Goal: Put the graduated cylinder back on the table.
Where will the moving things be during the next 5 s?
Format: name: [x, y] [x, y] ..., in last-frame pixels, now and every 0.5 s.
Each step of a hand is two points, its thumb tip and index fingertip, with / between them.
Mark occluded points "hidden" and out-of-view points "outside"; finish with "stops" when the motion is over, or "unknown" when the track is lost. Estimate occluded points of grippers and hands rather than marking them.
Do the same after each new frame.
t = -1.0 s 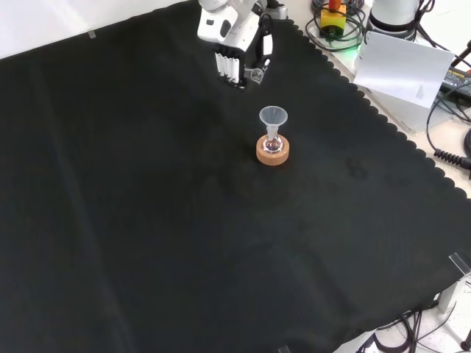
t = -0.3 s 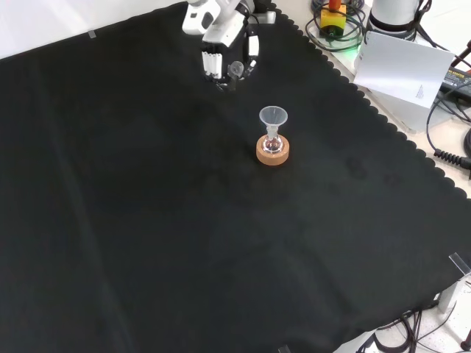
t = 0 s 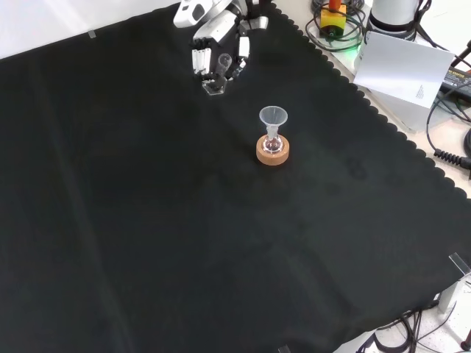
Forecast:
clear graduated cylinder: [219, 74] [204, 80] [192, 87] [182, 88] [177, 93] [178, 100] [177, 103] [175, 105] [176, 108] stops
five-fingered robot hand: [230, 77]/[209, 78] [216, 83]/[193, 82] [202, 92]/[180, 90] [191, 93]/[172, 90] [187, 97]/[169, 93] [188, 104]/[170, 100] [186, 106]/[169, 103] [185, 108]/[167, 105] [185, 111]/[168, 108] stops

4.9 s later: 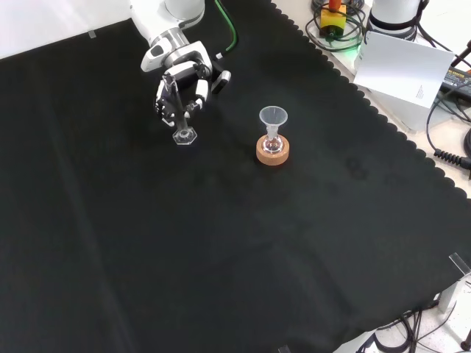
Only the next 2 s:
five-fingered robot hand: [187, 113]/[169, 110] [188, 112]/[168, 110] [193, 107]/[161, 104] [199, 102]/[154, 99] [202, 99]/[149, 96]

